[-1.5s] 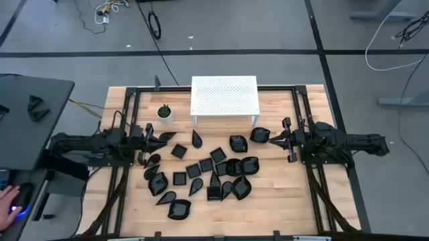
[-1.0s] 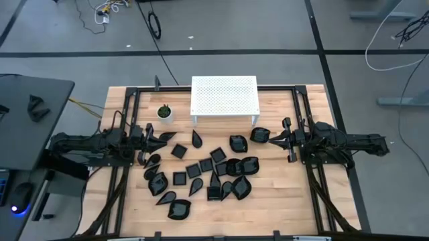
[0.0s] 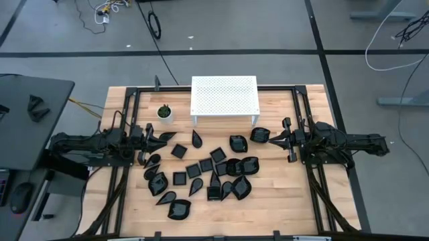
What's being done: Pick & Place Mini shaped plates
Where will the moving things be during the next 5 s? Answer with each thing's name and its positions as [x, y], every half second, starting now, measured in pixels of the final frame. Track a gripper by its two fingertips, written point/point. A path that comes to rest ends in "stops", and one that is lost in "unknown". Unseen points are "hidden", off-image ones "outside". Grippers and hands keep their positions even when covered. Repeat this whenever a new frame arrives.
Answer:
robot's right gripper: [268, 142]/[268, 141] [268, 142]/[268, 141] [271, 139]/[271, 137] [285, 126]/[284, 125] [257, 145]/[257, 143] [238, 142]/[239, 141] [241, 145]/[243, 141] [240, 149]/[244, 142] [229, 167]/[230, 160] [229, 168]/[231, 159] [239, 158]/[240, 150]

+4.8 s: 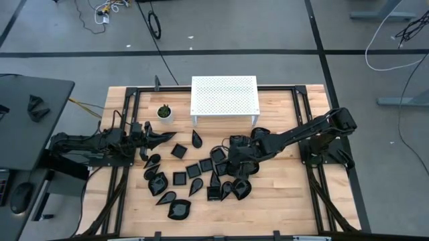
black leaf-shaped mini plate: [239, 144] [239, 142] [239, 141] [237, 137] [231, 125] [238, 98] [245, 83] stops
robot's right gripper: [235, 164]/[236, 154] [240, 155]/[242, 149] [242, 154]/[242, 150] [242, 149]/[242, 148] [234, 148]/[234, 148] [240, 94]/[240, 94] [244, 94]/[244, 94] [246, 94]/[247, 93] [240, 103]/[243, 97] [240, 161]/[240, 154] [261, 153]/[263, 147]

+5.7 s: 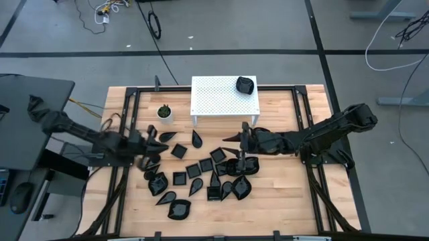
black square mini plate: [179, 151] [179, 151] [179, 151] [179, 151] [179, 151] [180, 151] [181, 151] [180, 154] [178, 127] [192, 98] [205, 89]
robot's left gripper: [172, 146]/[172, 147] [180, 157]/[180, 160] [186, 156]/[187, 162] [178, 157]/[177, 162] [177, 154]/[177, 157] [177, 153]/[176, 156] [179, 157]/[179, 157] [179, 157]/[179, 158] [179, 127]/[179, 127] [191, 99]/[191, 100] [207, 91]/[207, 91]
robot's right gripper: [222, 148]/[223, 140] [225, 151]/[225, 144] [223, 150]/[223, 143] [223, 151]/[224, 144] [223, 152]/[224, 145] [223, 152]/[224, 145] [223, 152]/[224, 145] [233, 165]/[232, 157] [241, 173]/[239, 164] stops

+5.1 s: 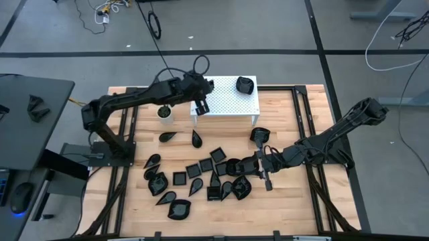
robot's left gripper: [207, 92]/[208, 92] [208, 92]/[208, 93] [207, 87]/[207, 88] [207, 89]/[208, 90] [207, 88]/[207, 91] [208, 86]/[208, 93] [195, 97]/[196, 106] [170, 131]/[172, 136] [175, 147]/[176, 152] [177, 142]/[178, 147] [179, 146]/[180, 151]
robot's right gripper: [241, 173]/[239, 164] [241, 172]/[239, 164] [239, 173]/[237, 164] [238, 172]/[237, 164] [238, 172]/[237, 164] [238, 172]/[237, 164] [238, 172]/[236, 163] [224, 167]/[223, 159] [203, 153]/[205, 147] [201, 145]/[205, 140] [200, 141]/[205, 138]

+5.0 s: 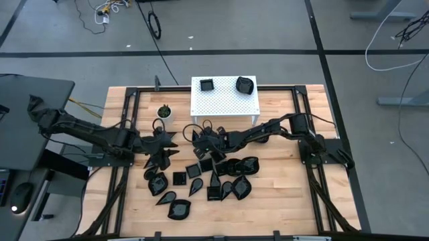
black teardrop mini plate: [196, 140] [196, 140] [194, 143] [208, 130] [221, 117] [228, 107] stops
robot's right gripper: [200, 141]/[205, 138] [200, 142]/[205, 139] [202, 142]/[202, 142] [201, 147]/[201, 147] [217, 132]/[217, 132] [232, 99]/[232, 99] [233, 102]/[234, 102] [233, 104]/[237, 104] [227, 124]/[234, 118] [227, 142]/[231, 136] [229, 137]/[232, 133]

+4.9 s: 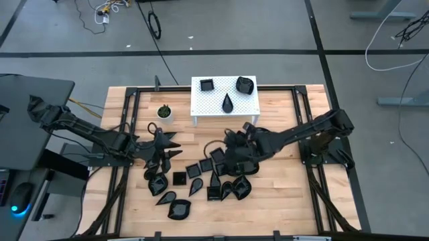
robot's right gripper: [228, 140]/[231, 135] [226, 113]/[227, 112] [227, 108]/[227, 108] [227, 108]/[227, 108] [227, 108]/[227, 108] [224, 103]/[224, 103] [225, 104]/[225, 104] [257, 146]/[257, 146] [254, 149]/[257, 146] [252, 142]/[256, 138] [257, 143]/[257, 143]

